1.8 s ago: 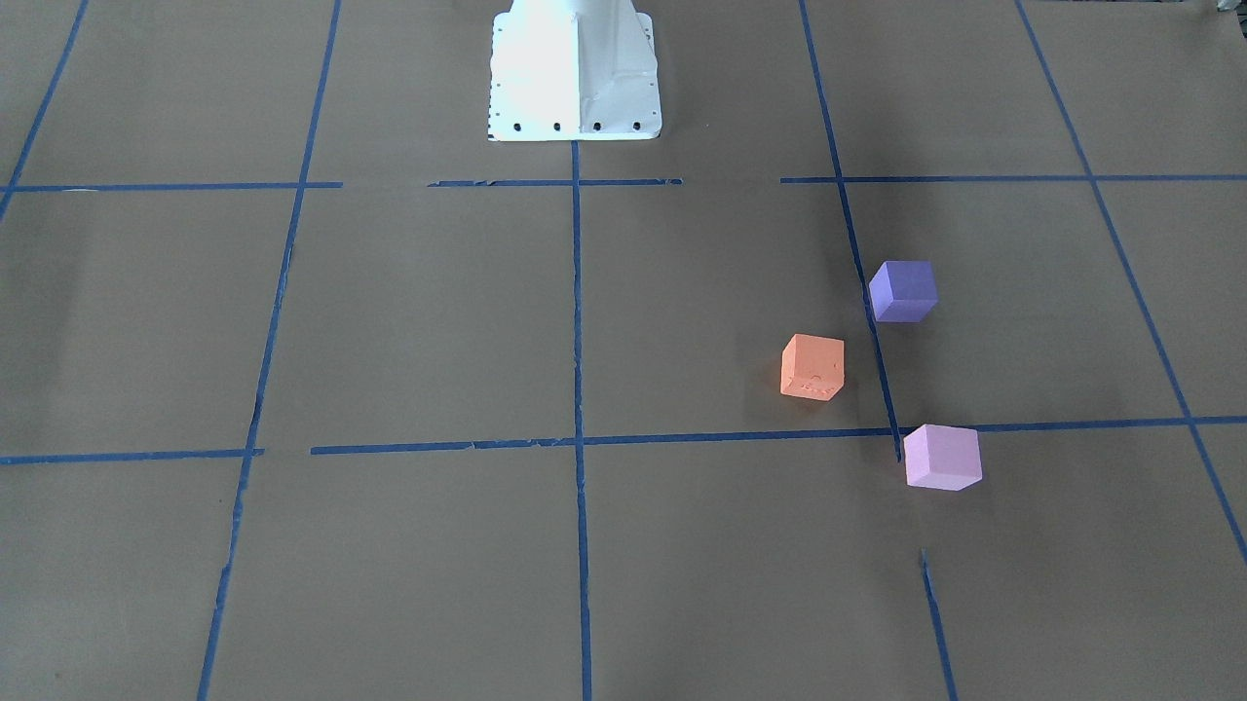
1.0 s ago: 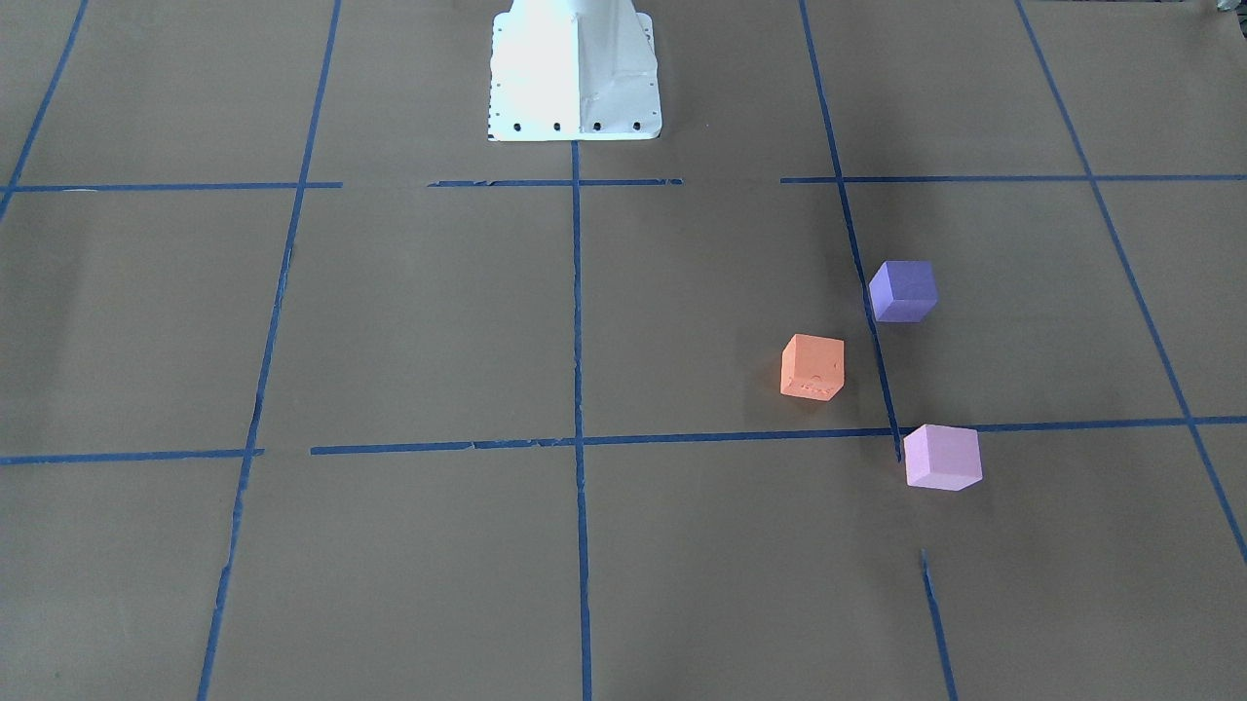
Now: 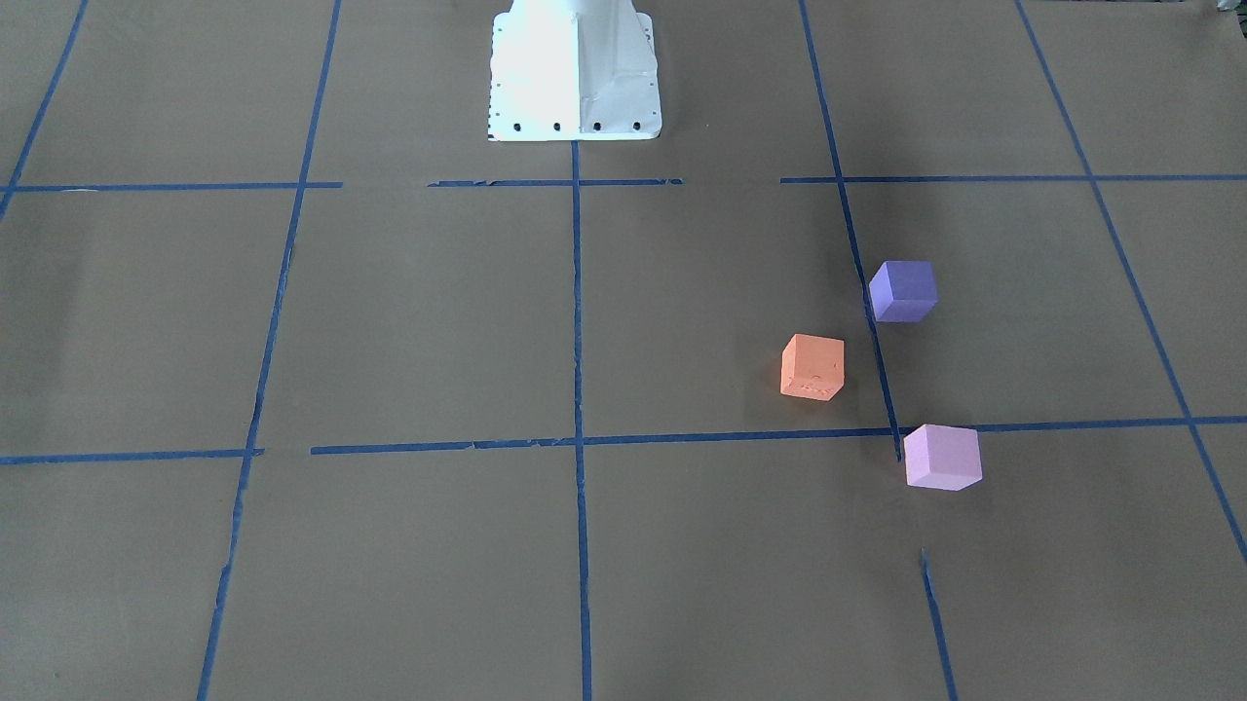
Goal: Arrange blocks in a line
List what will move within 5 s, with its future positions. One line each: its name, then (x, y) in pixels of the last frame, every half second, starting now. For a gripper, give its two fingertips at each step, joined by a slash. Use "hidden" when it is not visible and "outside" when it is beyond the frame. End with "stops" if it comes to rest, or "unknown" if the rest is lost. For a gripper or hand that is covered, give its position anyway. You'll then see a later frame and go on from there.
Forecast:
robot's left gripper: outside outside (1197, 325)/(1112, 308) (996, 340)/(921, 319) (900, 345)/(833, 320) (873, 349)/(806, 325) (866, 363)/(799, 342) (854, 363)/(788, 346) (852, 363)/(786, 351) (848, 364)/(782, 353) (837, 368)/(776, 356)

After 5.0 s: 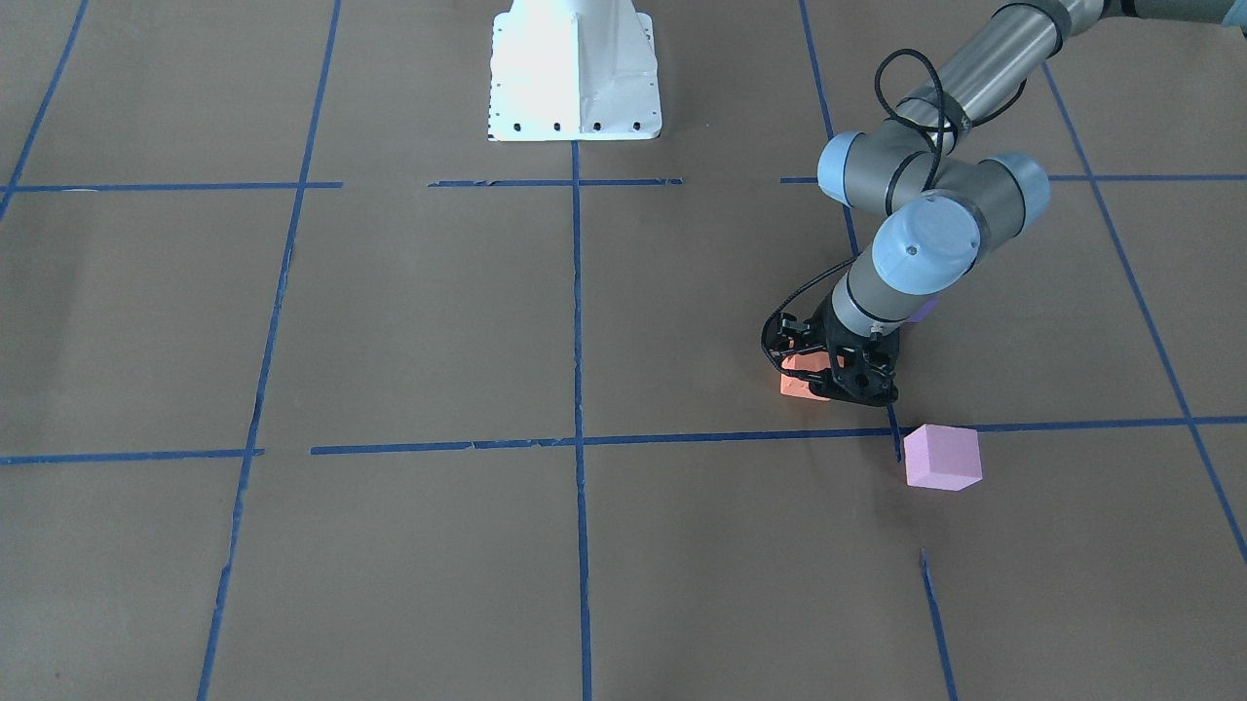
orange block: (813, 366) (819, 369) (858, 365) (917, 358) (952, 356) (944, 365) (936, 374) (930, 373) stops
robot's left gripper: (836, 368)/(776, 356) (827, 368)/(785, 360) (886, 362)/(841, 354) (964, 346)/(919, 340) (964, 359)/(921, 353) (952, 372)/(911, 366) (948, 373)/(907, 369) (940, 372)/(900, 368) (936, 371)/(896, 367) (944, 372)/(893, 367) (953, 372)/(889, 366)

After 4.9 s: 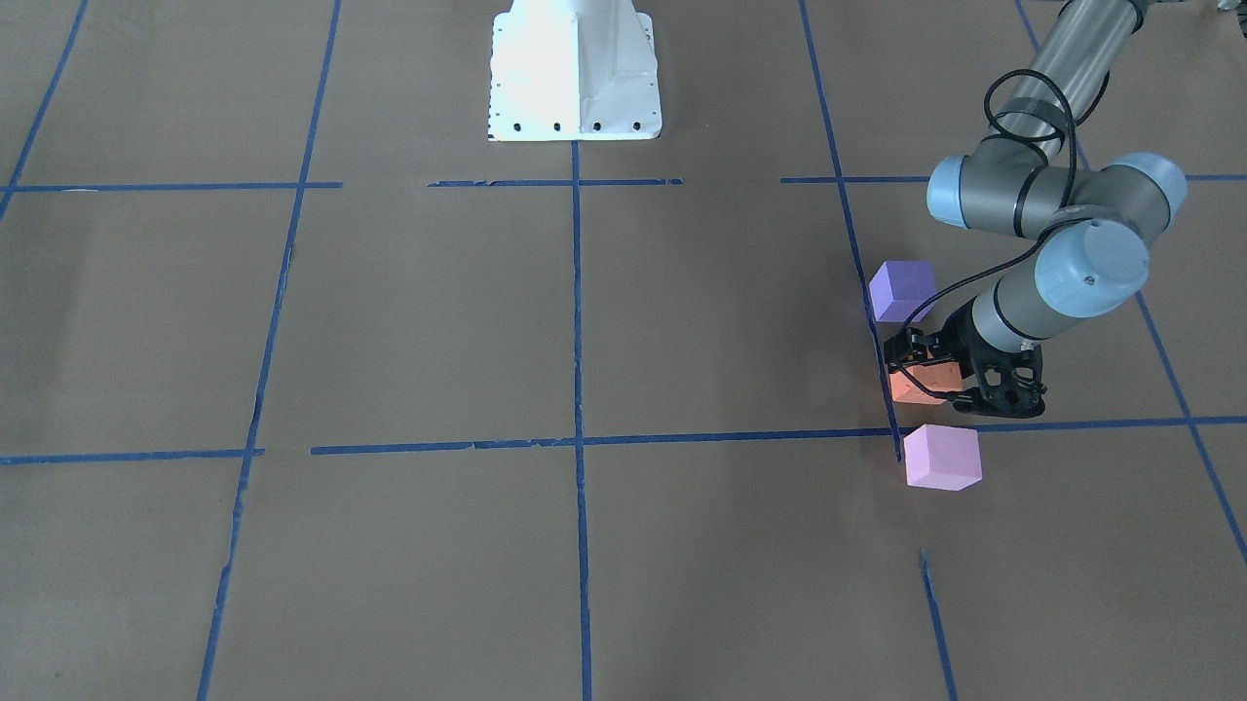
robot's left gripper: (951, 372)/(889, 366) (960, 372)/(895, 365) (980, 363)/(912, 357) (1049, 345)/(978, 342) (1154, 318)/(1086, 326) (1223, 295)/(1157, 292) outside outside outside stops

